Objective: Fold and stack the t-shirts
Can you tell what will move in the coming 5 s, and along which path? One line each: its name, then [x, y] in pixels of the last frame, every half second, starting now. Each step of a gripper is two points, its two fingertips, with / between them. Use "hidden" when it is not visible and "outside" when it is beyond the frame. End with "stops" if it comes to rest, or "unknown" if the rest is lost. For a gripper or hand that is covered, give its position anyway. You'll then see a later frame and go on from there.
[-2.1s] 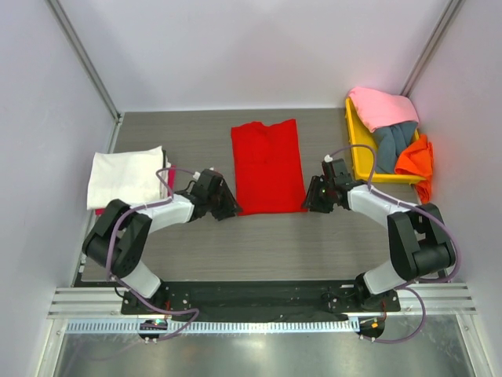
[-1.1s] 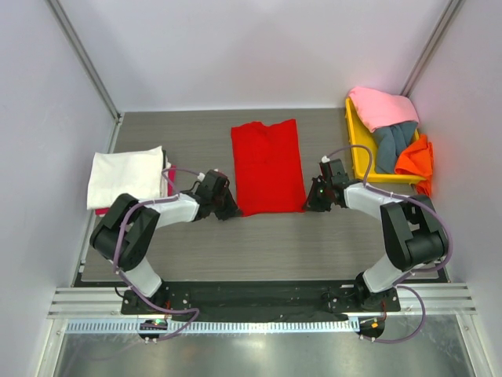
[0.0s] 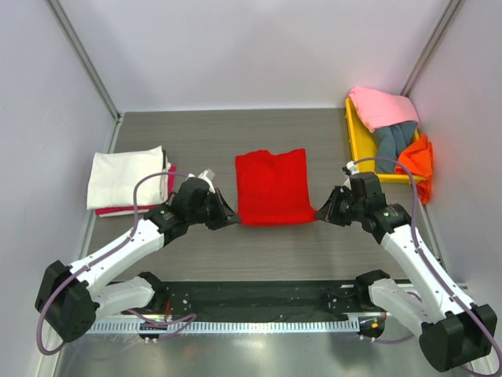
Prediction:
red t-shirt: [273, 189] [273, 183] [273, 178] [271, 175] stops
robot's left gripper: [240, 219]/[240, 219] [243, 187]/[243, 187] [240, 166]/[240, 166] [240, 156]/[240, 156] [231, 156]/[245, 145] [233, 159]/[243, 153] [237, 153]/[243, 150] [239, 152]/[244, 149] [239, 152]/[243, 150] [242, 152]/[242, 152] [241, 144]/[241, 144]
robot's right gripper: [317, 216]/[317, 216] [316, 188]/[316, 188] [310, 166]/[310, 166] [304, 154]/[304, 154] [295, 141]/[307, 147] [298, 159]/[304, 162] [297, 155]/[302, 157] [298, 151]/[298, 151] [298, 151]/[298, 151] [298, 151]/[298, 151] [307, 147]/[307, 147]

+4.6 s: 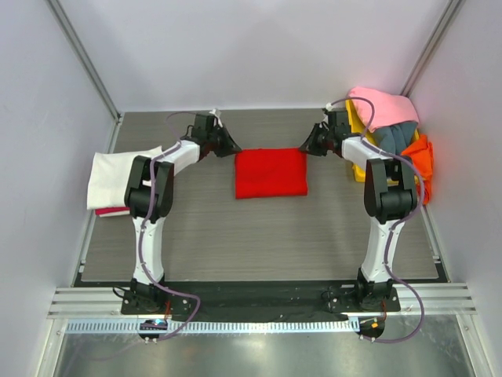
robot's left gripper: [241, 150]/[241, 150] [241, 145]/[241, 145] [242, 153]/[243, 153] [232, 150]/[240, 144] [262, 169]/[262, 169] [256, 186]/[256, 186] [246, 187]/[246, 186] [215, 173]/[227, 168] [177, 184]/[191, 182] [168, 188]/[178, 190] [168, 191]/[168, 191]
robot's right gripper: [301, 150]/[301, 150] [306, 148]/[306, 148] [301, 154]/[306, 157] [307, 151]/[315, 155] [282, 174]/[282, 174] [284, 189]/[284, 189] [303, 183]/[303, 183] [302, 177]/[311, 186] stops

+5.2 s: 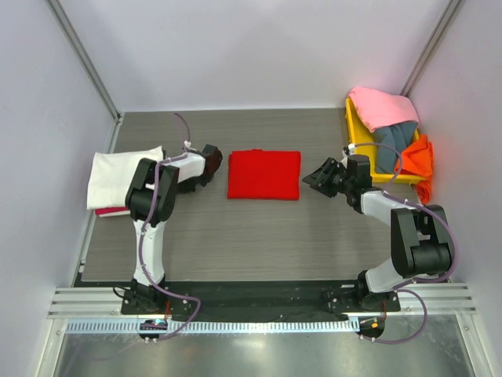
stack of folded white and crimson shirts: [130, 181] [130, 181] [130, 181] [135, 182] [155, 183] stops
robot's left gripper: [170, 191]/[170, 191] [183, 188]/[187, 189] [162, 185]/[169, 188] [170, 189]/[170, 189] [191, 189]/[199, 191] [206, 174]/[230, 170] [219, 175]/[239, 167] [227, 168]/[241, 160] [230, 163]/[241, 157] [237, 159]/[238, 158] [234, 161]/[234, 161]
robot's right gripper: [304, 180]/[310, 185] [304, 180]/[310, 185] [304, 180]/[310, 186] [304, 180]/[310, 186] [302, 180]/[314, 190] [299, 171]/[310, 181] [294, 159]/[303, 167] [291, 156]/[299, 162] [291, 153]/[300, 159] [291, 153]/[293, 155] [290, 158]/[291, 159]

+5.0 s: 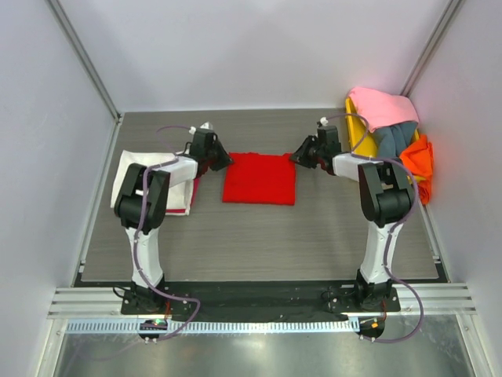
red t-shirt: [260, 179] [249, 171] [208, 174] [157, 188] [143, 188] [143, 185] [145, 182] [149, 176] stops
robot's left gripper: [233, 161]/[233, 161] [218, 153]/[219, 153] [171, 154]/[171, 154] [111, 173]/[111, 173] [100, 168]/[100, 168] [103, 166]/[103, 166] [108, 162]/[108, 162] [118, 162]/[126, 146] [101, 137]/[115, 119] [188, 148]/[210, 141] [225, 177]/[232, 176]
robot's right gripper: [290, 159]/[292, 160] [289, 157]/[290, 157] [255, 157]/[256, 157] [189, 180]/[190, 180] [173, 175]/[174, 175] [175, 166]/[176, 165] [178, 157]/[179, 157] [181, 152]/[197, 154] [206, 163]/[224, 165] [259, 175]/[270, 176] [293, 204]/[298, 205]

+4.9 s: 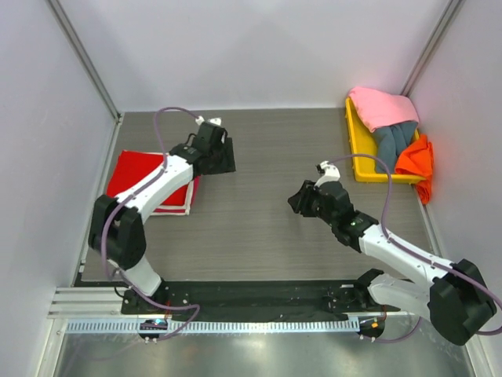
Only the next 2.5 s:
robot's left gripper: [219, 170]/[235, 168] [220, 189]/[220, 189] [205, 188]/[205, 188] [184, 189]/[184, 189] [229, 197]/[229, 197] [214, 190]/[239, 192]
robot's right gripper: [289, 200]/[296, 200] [295, 210]/[299, 210] [295, 211]/[298, 211] [294, 211]/[298, 211] [304, 207]/[310, 208] [311, 194]/[337, 200]

